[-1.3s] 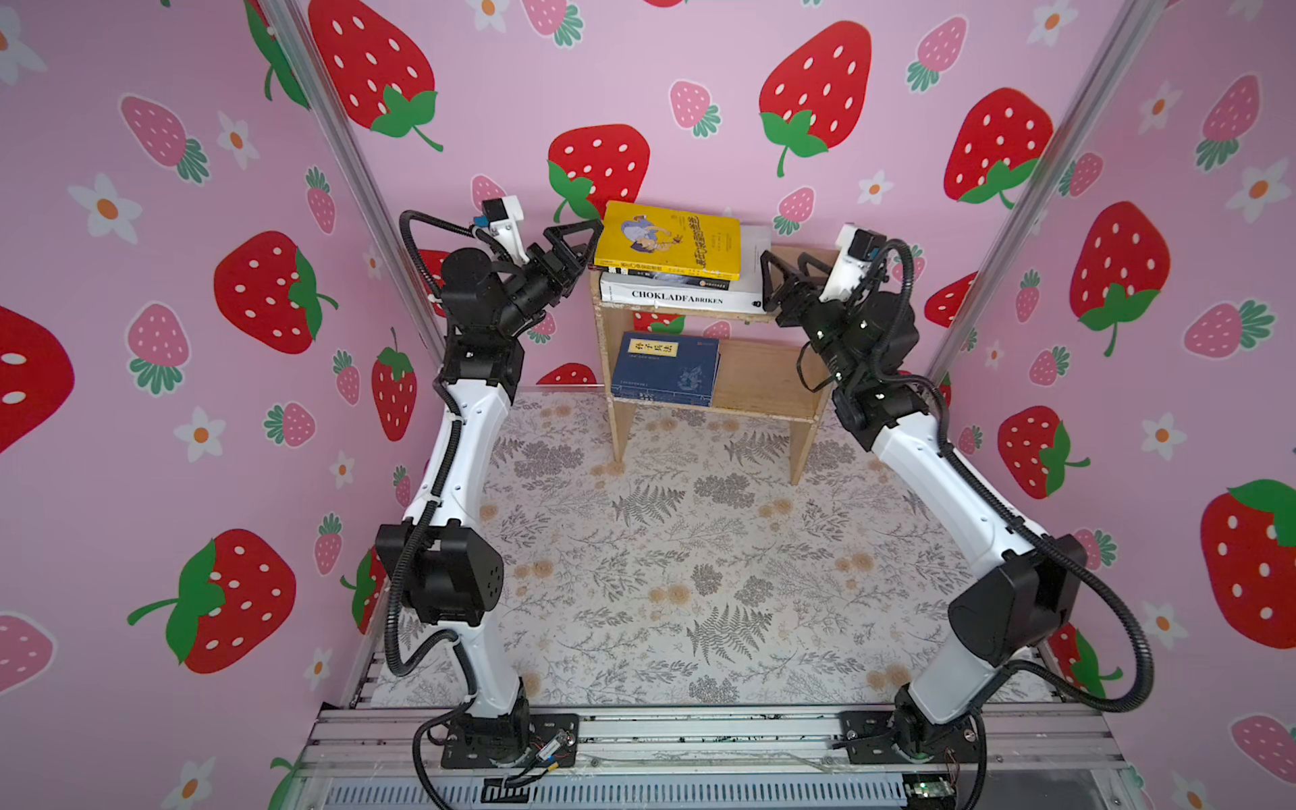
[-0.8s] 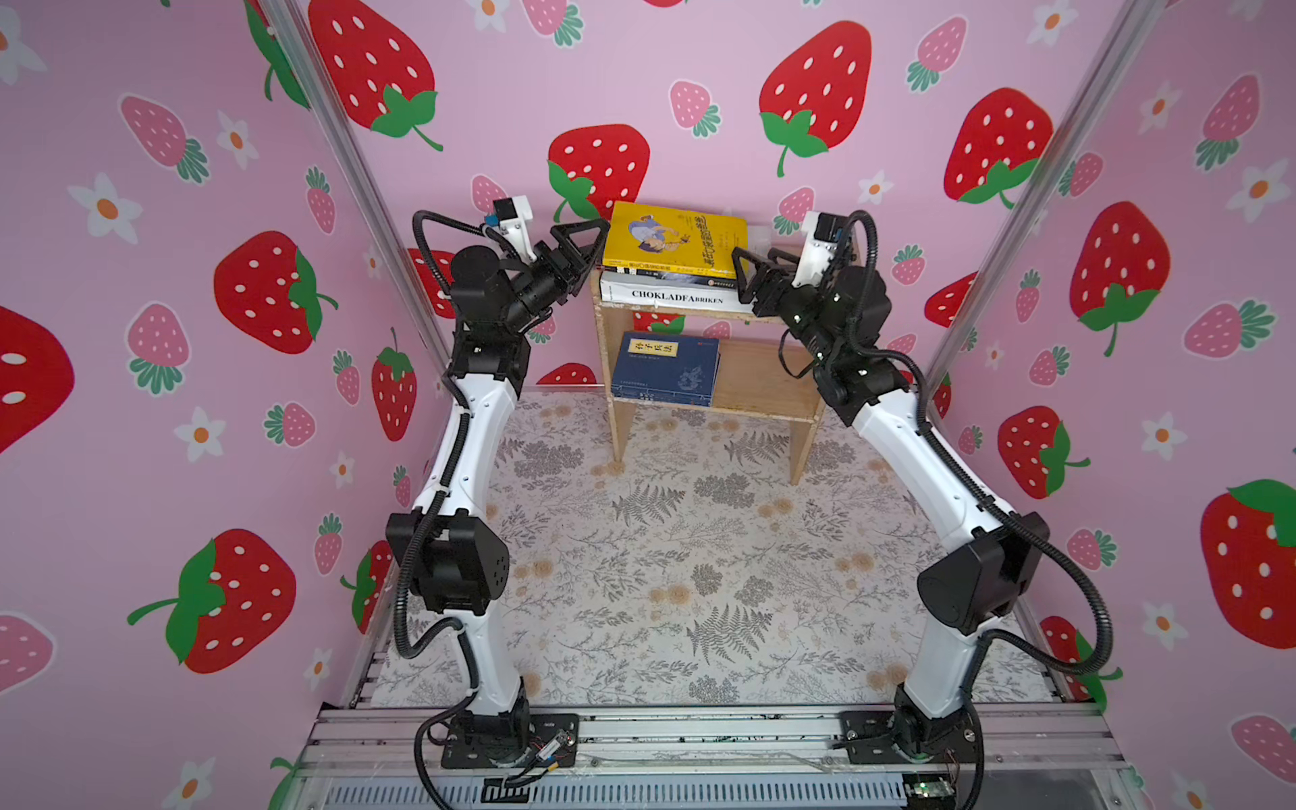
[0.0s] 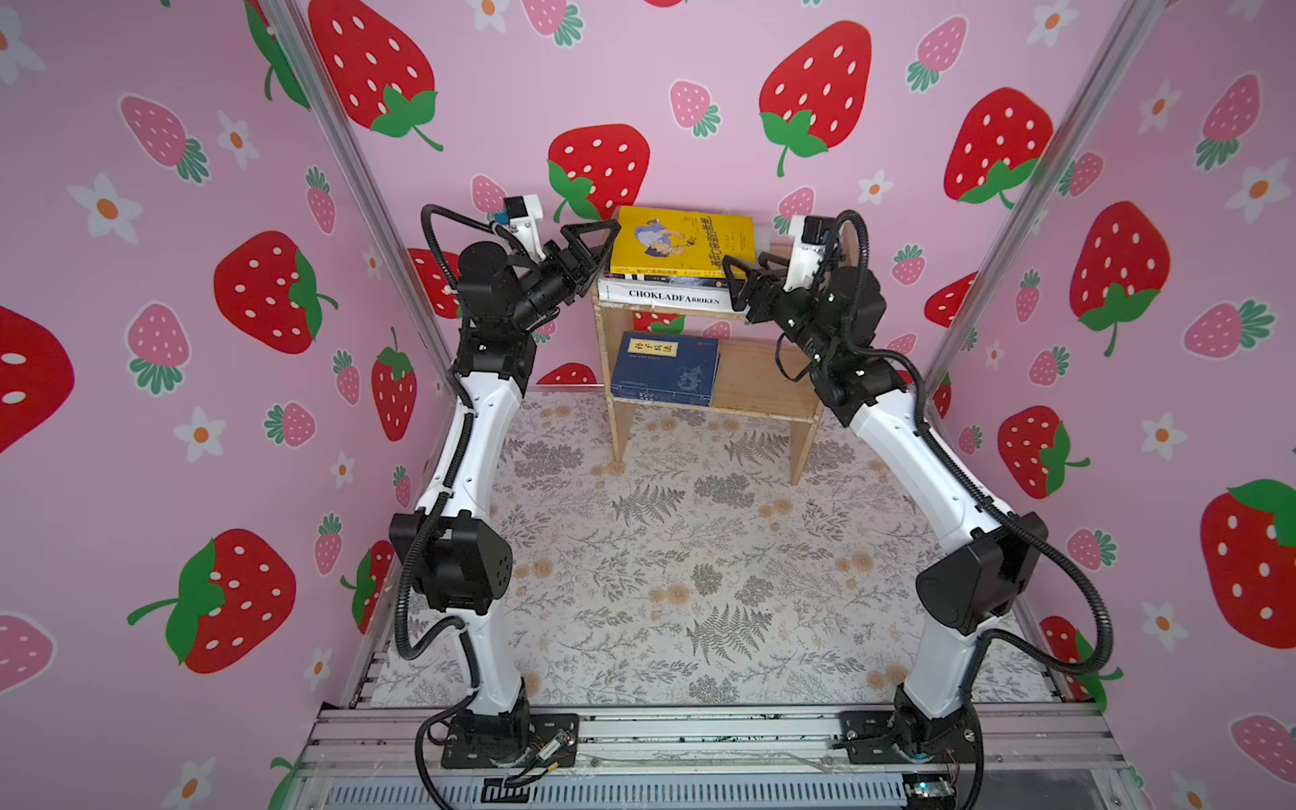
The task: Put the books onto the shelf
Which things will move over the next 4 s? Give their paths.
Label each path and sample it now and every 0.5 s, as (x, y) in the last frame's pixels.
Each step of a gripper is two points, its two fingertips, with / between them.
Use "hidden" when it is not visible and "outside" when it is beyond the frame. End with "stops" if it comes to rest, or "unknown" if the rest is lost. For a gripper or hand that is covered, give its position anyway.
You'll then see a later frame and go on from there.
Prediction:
robot's left gripper: (603, 249)/(615, 231) (577, 253)/(588, 231) (579, 256)/(589, 235) (575, 271)/(585, 249) (522, 358)/(557, 335) (491, 519)/(540, 498) (502, 516)/(550, 505) (512, 504)/(560, 497) (509, 499)/(556, 492)
robot's right gripper: (722, 260)/(756, 257) (709, 267)/(748, 258) (704, 274)/(745, 259) (702, 286)/(755, 266) (827, 347)/(897, 339) (846, 479)/(903, 482) (854, 498)/(908, 502) (858, 502)/(911, 507) (859, 491)/(911, 495)

